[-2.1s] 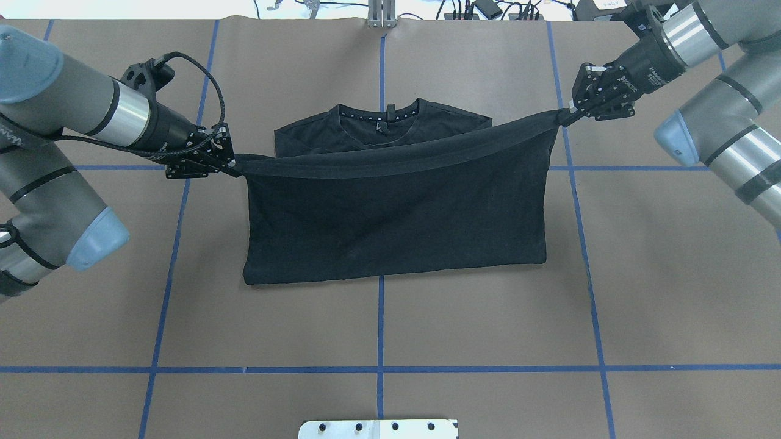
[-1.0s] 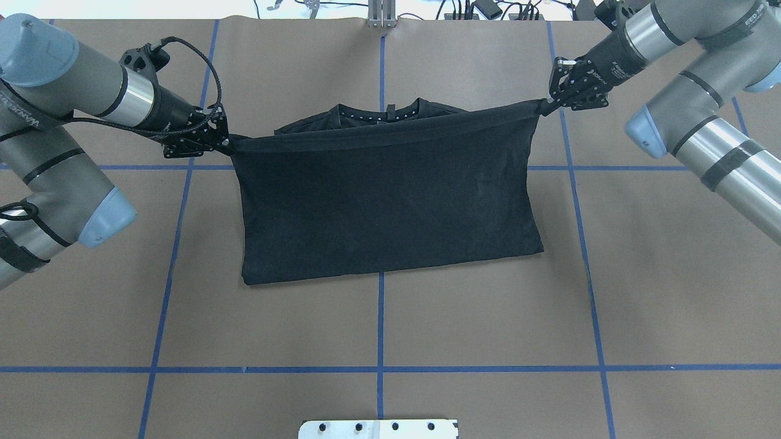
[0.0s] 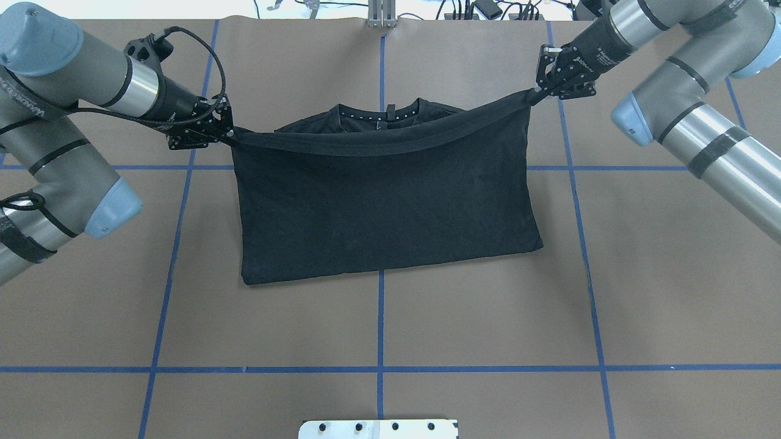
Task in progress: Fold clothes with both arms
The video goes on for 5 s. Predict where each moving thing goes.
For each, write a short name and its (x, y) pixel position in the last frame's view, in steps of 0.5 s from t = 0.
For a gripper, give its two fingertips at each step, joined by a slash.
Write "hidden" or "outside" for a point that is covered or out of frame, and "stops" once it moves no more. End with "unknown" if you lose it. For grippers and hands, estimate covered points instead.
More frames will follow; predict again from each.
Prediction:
robot's left gripper: (236, 142)/(237, 141) (242, 139)/(243, 139) (242, 135)/(243, 134) (236, 119)/(237, 119) (235, 120)/(236, 119) (231, 122)/(232, 122) (230, 123)/(231, 122) (233, 122)/(235, 121) (227, 124)/(243, 113) (209, 123)/(245, 98) (209, 120)/(246, 94)
robot's right gripper: (527, 102)/(528, 102) (517, 96)/(518, 97) (513, 87)/(514, 88) (511, 80)/(512, 81) (518, 84)/(519, 85) (524, 89)/(525, 89) (524, 89)/(525, 90) (514, 87)/(515, 88) (506, 83)/(515, 89) (506, 71)/(539, 94) (503, 117)/(539, 138)

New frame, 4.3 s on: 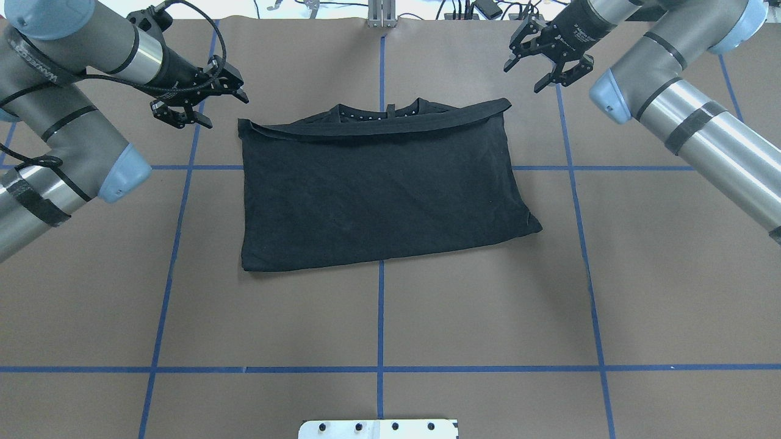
black t-shirt: (382, 187) (382, 187) (382, 187) (382, 187) (382, 187) (383, 189) (387, 197) (388, 214) (382, 247) (378, 268) (389, 280)
robot's left gripper: (214, 123)/(245, 102) (209, 121)/(246, 96) (210, 118)/(248, 91) (212, 116)/(250, 90) (212, 115)/(251, 88) (212, 114)/(251, 87) (212, 114)/(251, 87) (211, 113)/(250, 86) (210, 114)/(250, 86) (211, 116)/(251, 89) (215, 124)/(255, 98)
robot's right gripper: (506, 72)/(532, 90) (506, 99)/(541, 121) (503, 165)/(539, 182) (512, 202)/(549, 217) (505, 217)/(542, 231) (509, 222)/(534, 232) (525, 236)/(527, 237) (514, 296)/(516, 296) (469, 373)/(471, 373) (438, 408)/(450, 409) (433, 353)/(478, 363)

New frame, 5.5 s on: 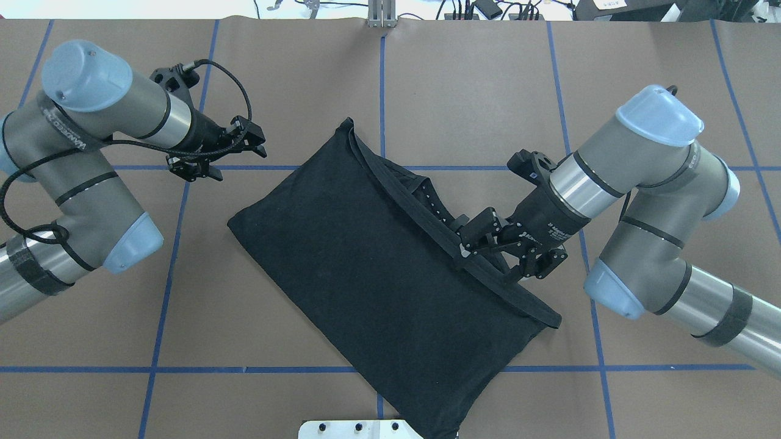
black t-shirt: (389, 280) (389, 280) (389, 280) (389, 280) (389, 280) (390, 280) (390, 280) (390, 280) (383, 264) (376, 248) (372, 234)
robot's left gripper: (222, 173)/(262, 152) (216, 204)/(256, 186) (222, 224)/(262, 208) (224, 227)/(262, 212) (231, 231)/(256, 221) (231, 233)/(254, 224) (244, 228)/(247, 228) (243, 227)/(244, 227) (244, 198)/(245, 198) (261, 148)/(262, 147) (276, 112)/(276, 111)
robot's right gripper: (455, 271)/(498, 288) (461, 247)/(504, 265) (462, 243)/(504, 262) (462, 243)/(504, 262) (462, 242)/(504, 261) (462, 242)/(505, 261) (462, 241)/(504, 260) (462, 240)/(505, 260) (463, 234)/(505, 254) (467, 228)/(508, 248) (468, 225)/(509, 245)

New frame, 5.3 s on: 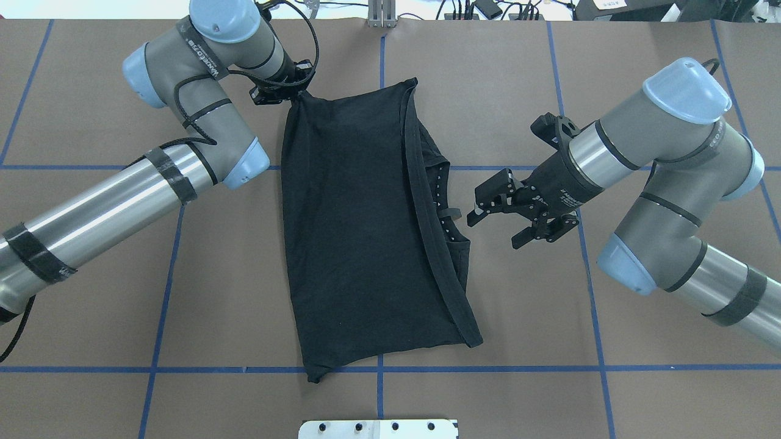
black t-shirt: (372, 227) (373, 221) (373, 214) (372, 210) stops
robot's left gripper: (295, 101)/(296, 100) (313, 91)/(314, 91) (329, 81)/(330, 80) (331, 73)/(332, 73) (329, 60)/(330, 60) (309, 53)/(333, 40) (279, 57)/(318, 39) (246, 84)/(285, 67) (226, 102)/(265, 86) (212, 116)/(252, 100) (206, 121)/(246, 105)
robot's right gripper: (469, 224)/(510, 244) (471, 222)/(512, 242) (473, 220)/(514, 241) (475, 218)/(516, 238) (476, 215)/(517, 236) (476, 215)/(517, 237) (465, 215)/(506, 234) (438, 228)/(479, 243) (422, 252)/(469, 255) (411, 289)/(461, 281) (407, 312)/(454, 297)

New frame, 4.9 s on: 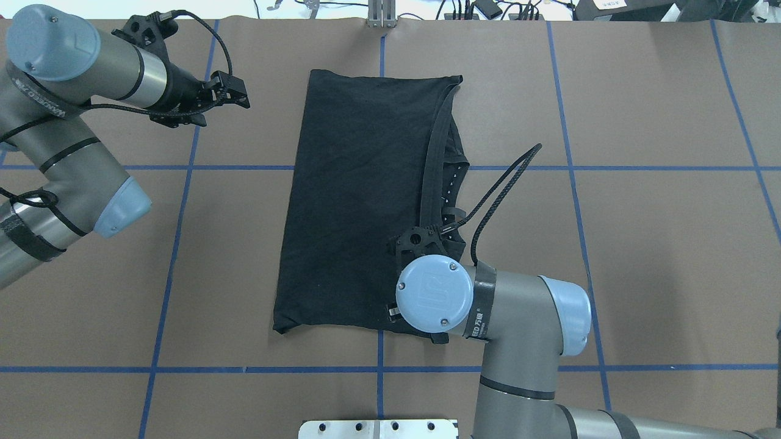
robot's right gripper: (409, 310)/(456, 296) (402, 315)/(447, 299) (410, 317)/(455, 301) (415, 317)/(459, 300) (422, 316)/(465, 299) (428, 317)/(471, 300) (438, 316)/(481, 299) (454, 311)/(497, 294) (482, 302)/(525, 283) (472, 284)/(517, 265) (443, 275)/(486, 256)

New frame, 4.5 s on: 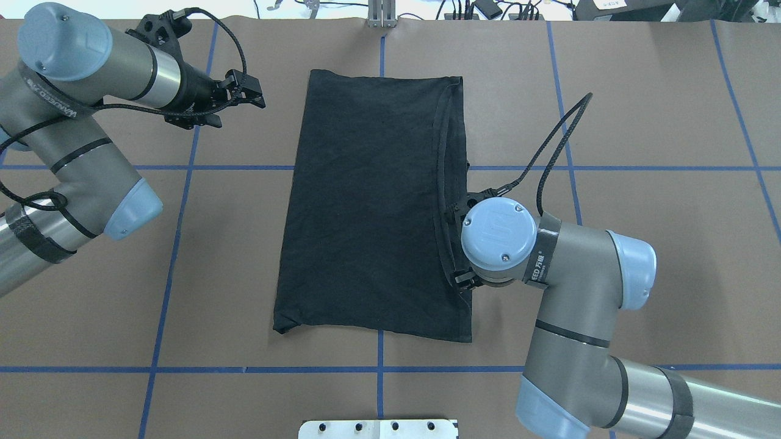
robot's right gripper: (473, 284)/(518, 265) (444, 275)/(487, 256) (442, 278)/(484, 258) (445, 278)/(486, 258) (452, 271)/(494, 251) (473, 267)/(515, 248) (485, 256)/(528, 237) (453, 235)/(496, 217) (436, 227)/(477, 209) (438, 227)/(478, 209) (445, 225)/(486, 207)

